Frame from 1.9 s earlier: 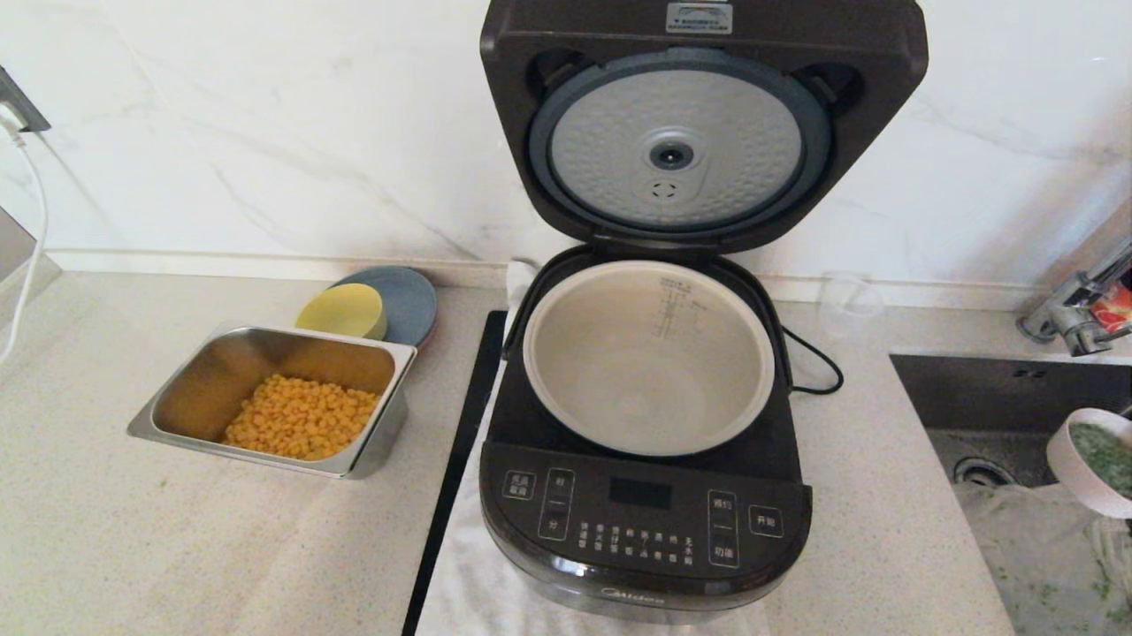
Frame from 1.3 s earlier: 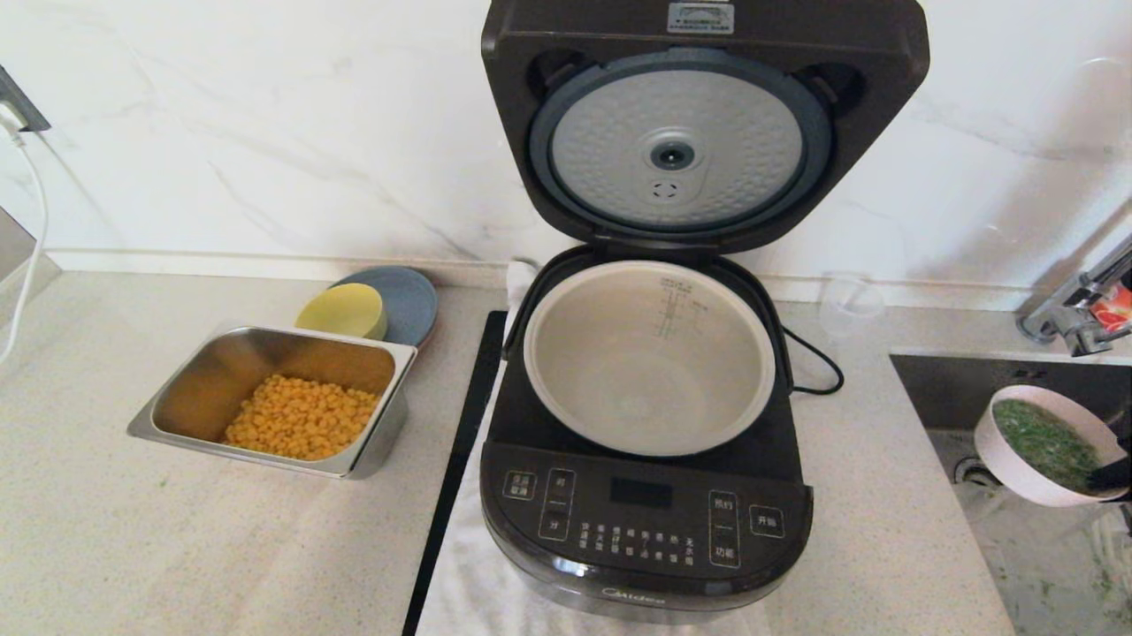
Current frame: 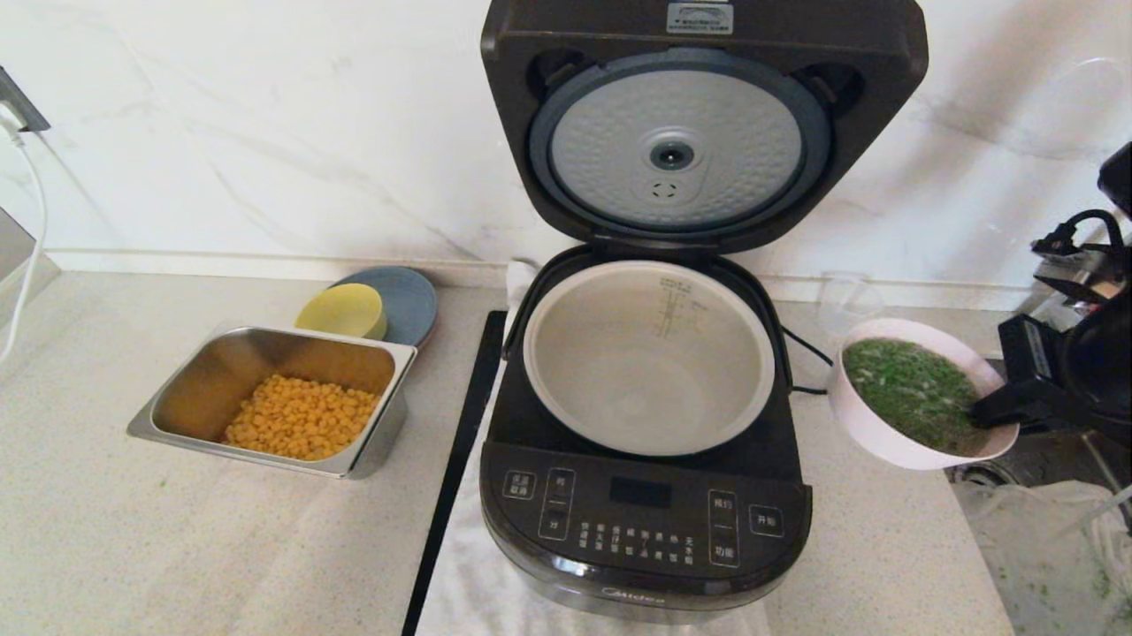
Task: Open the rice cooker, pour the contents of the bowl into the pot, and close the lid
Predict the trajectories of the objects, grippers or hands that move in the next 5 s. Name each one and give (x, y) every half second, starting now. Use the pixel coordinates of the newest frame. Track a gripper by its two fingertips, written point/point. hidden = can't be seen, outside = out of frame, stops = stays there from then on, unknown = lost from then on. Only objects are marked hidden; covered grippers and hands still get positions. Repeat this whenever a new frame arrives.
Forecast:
pink bowl: (923, 394) (857, 382) (786, 374) (718, 370) (682, 369) (651, 374) (635, 362) (657, 343) (663, 328) (656, 317) (645, 310)
chopped green vegetables in water: (914, 396) (848, 386) (777, 376) (708, 375) (673, 376) (644, 384) (630, 371) (650, 353) (650, 345) (636, 354) (631, 378)
robot's right gripper: (952, 385)/(955, 386) (885, 367)/(888, 368) (814, 356)/(818, 357) (747, 352)/(750, 353) (714, 348)/(717, 349) (684, 359)/(687, 360) (670, 343)/(673, 343) (694, 317)/(697, 318) (707, 294)/(710, 294) (705, 277)/(709, 276) (698, 263)/(701, 263)

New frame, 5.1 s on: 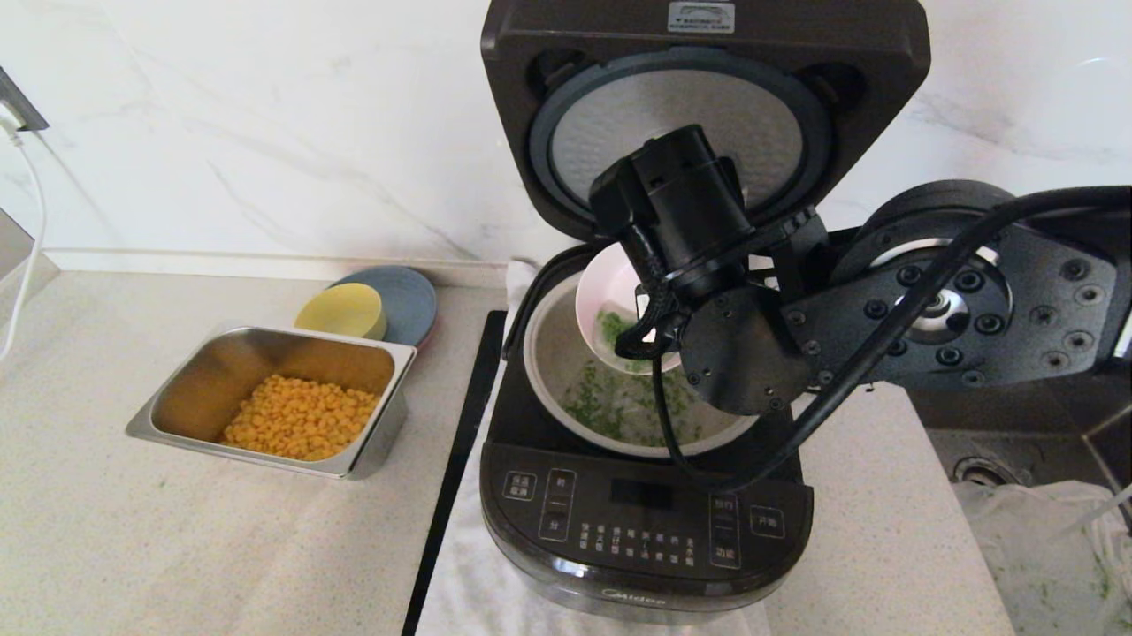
pink bowl: (642, 309) (641, 297) (647, 286) (652, 270) (661, 277) (678, 300) (699, 325) (758, 342) (896, 386) hidden hidden
robot's right gripper: (693, 265)/(697, 265) (696, 258)/(699, 258) (704, 252)/(707, 252) (711, 229)/(715, 229) (720, 233)/(723, 233) (708, 248)/(711, 249) (728, 318)/(731, 319) (777, 326)/(780, 328) (911, 370)/(914, 371) (1113, 432)/(1118, 435) outside

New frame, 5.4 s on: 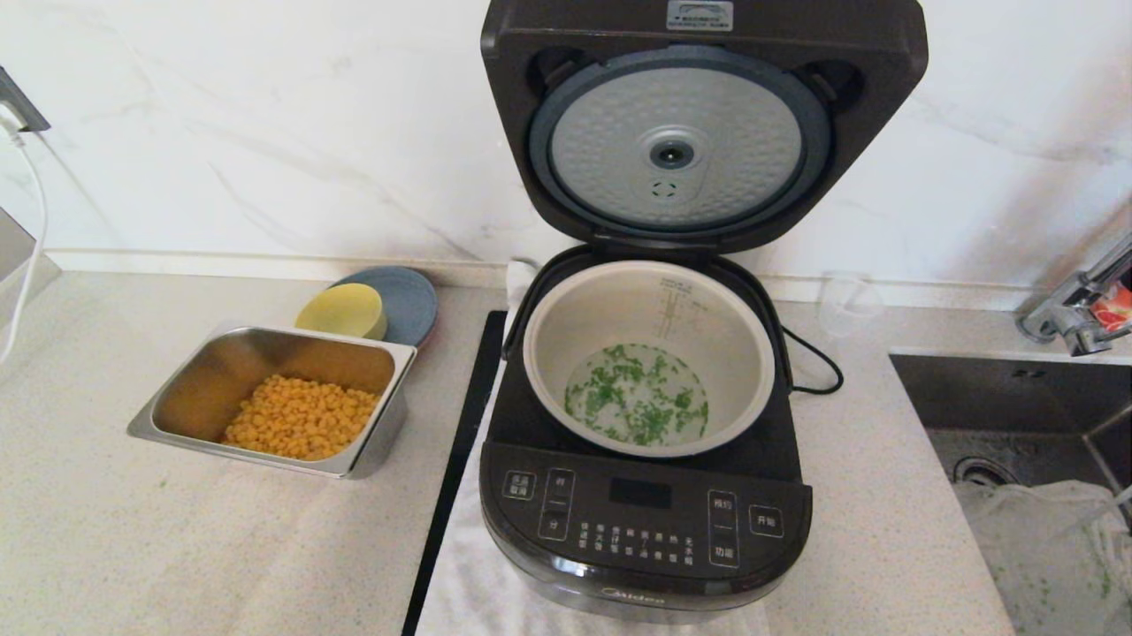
pink bowl: hidden hidden hidden hidden hidden hidden hidden hidden (1118, 389) (1071, 380) (980, 404)
robot's right gripper: outside outside outside outside outside outside outside outside outside (1107, 381)/(1110, 383) (999, 394)/(1002, 396)

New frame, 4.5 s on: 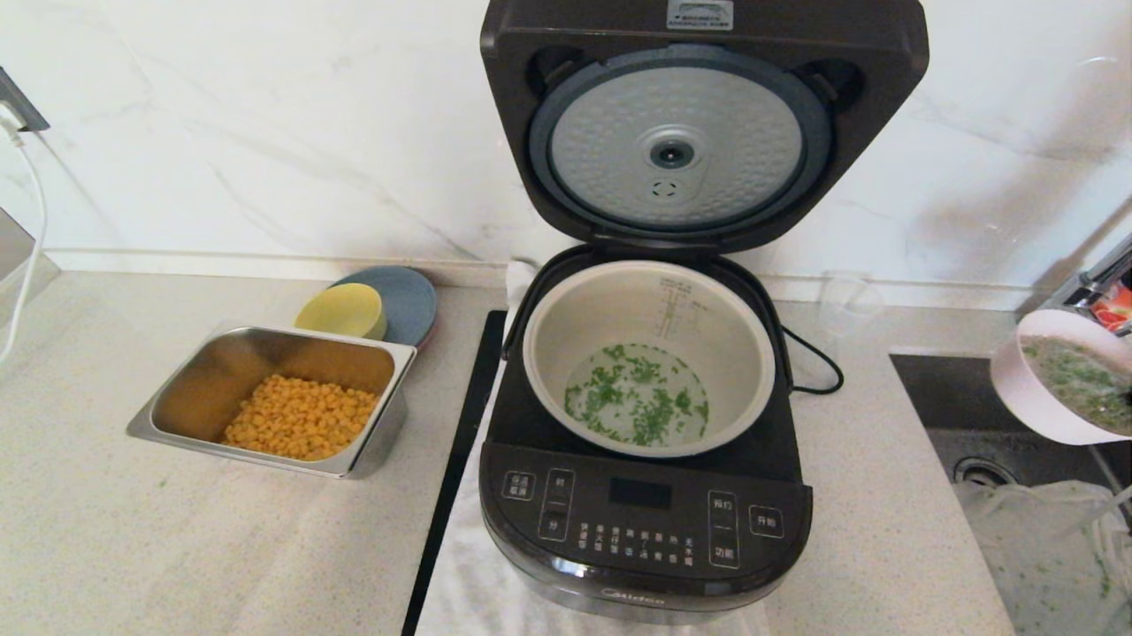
pink bowl: (1077, 378) (987, 402) (893, 419) (787, 402) (697, 375) (652, 346) (649, 332) (643, 337) (634, 331) (626, 315) (622, 305)
robot's right gripper: (1116, 379)/(1118, 381) (1006, 394)/(1009, 395) (918, 394)/(921, 395) (813, 371)/(816, 372) (719, 356)/(722, 357) (686, 327)/(689, 328) (690, 308)/(693, 309) (688, 300)/(691, 300) (688, 285)/(691, 285) (689, 272)/(692, 272) (679, 265)/(683, 265)

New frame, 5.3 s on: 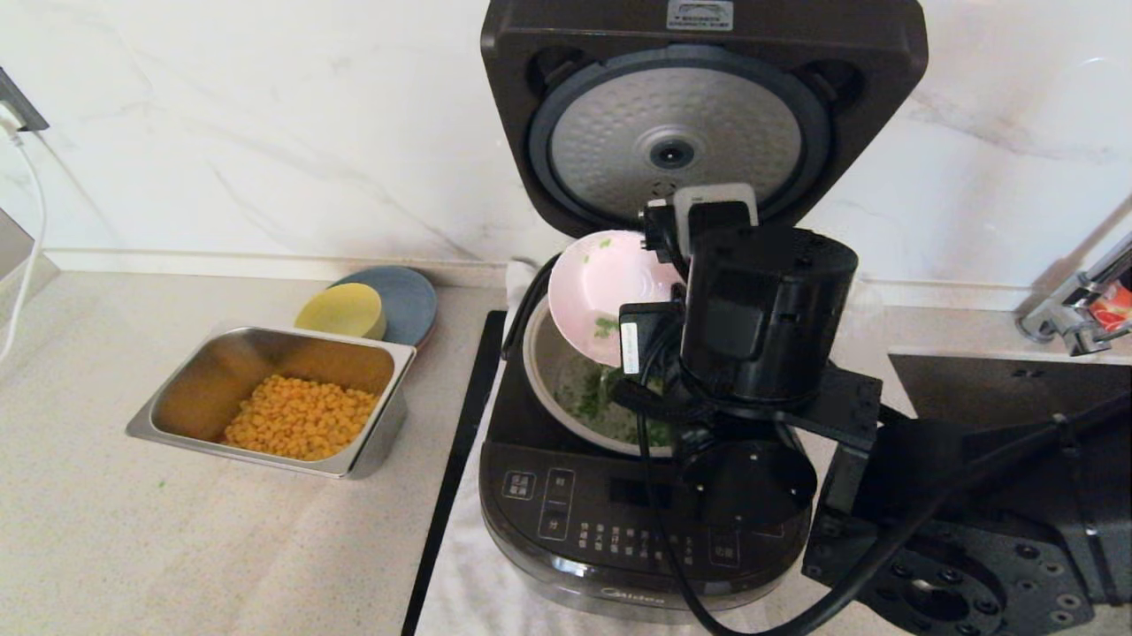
pink bowl: (621, 300) (626, 284) (637, 292) (687, 318) (788, 363) (972, 433) (1089, 463) (1128, 483) hidden hidden hidden
robot's right gripper: (679, 257)/(682, 257) (685, 244)/(689, 244) (695, 233)/(699, 233) (725, 264)/(728, 263) (814, 308)/(817, 308) (1008, 393)/(1012, 393) outside outside outside outside outside

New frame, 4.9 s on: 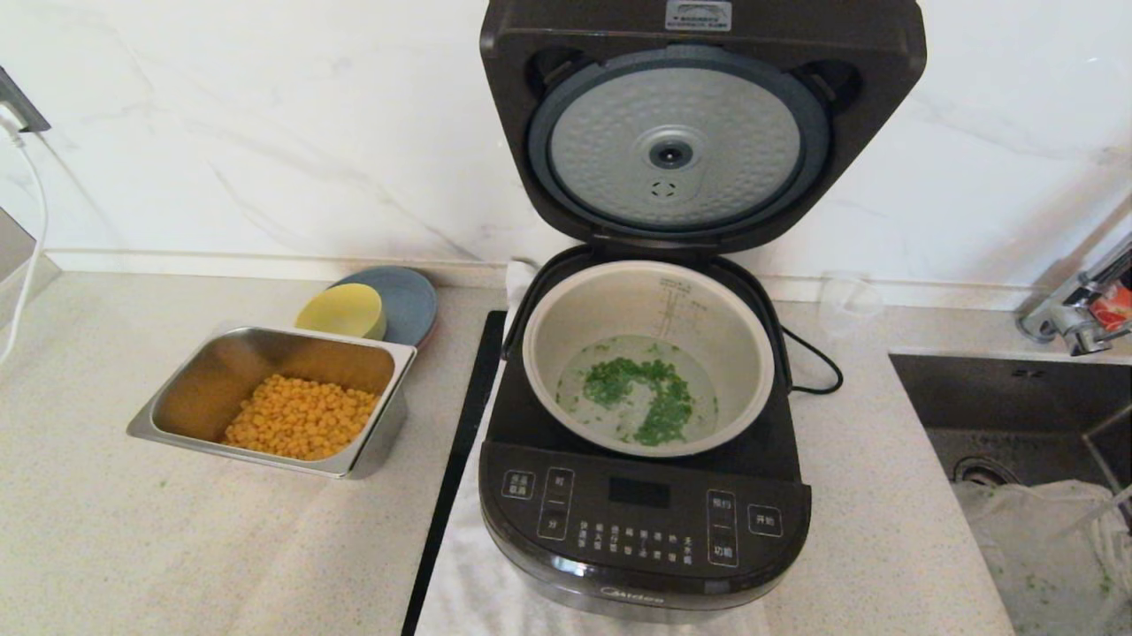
pink bowl: hidden hidden hidden hidden hidden (1125, 412) (1055, 402) (951, 387) (830, 357) (725, 330) (693, 325)
robot's right gripper: outside outside outside outside outside outside (1094, 411)/(1097, 414) (974, 392)/(977, 394) (847, 333)/(850, 335) (757, 317)/(761, 318) (717, 293)/(720, 294)

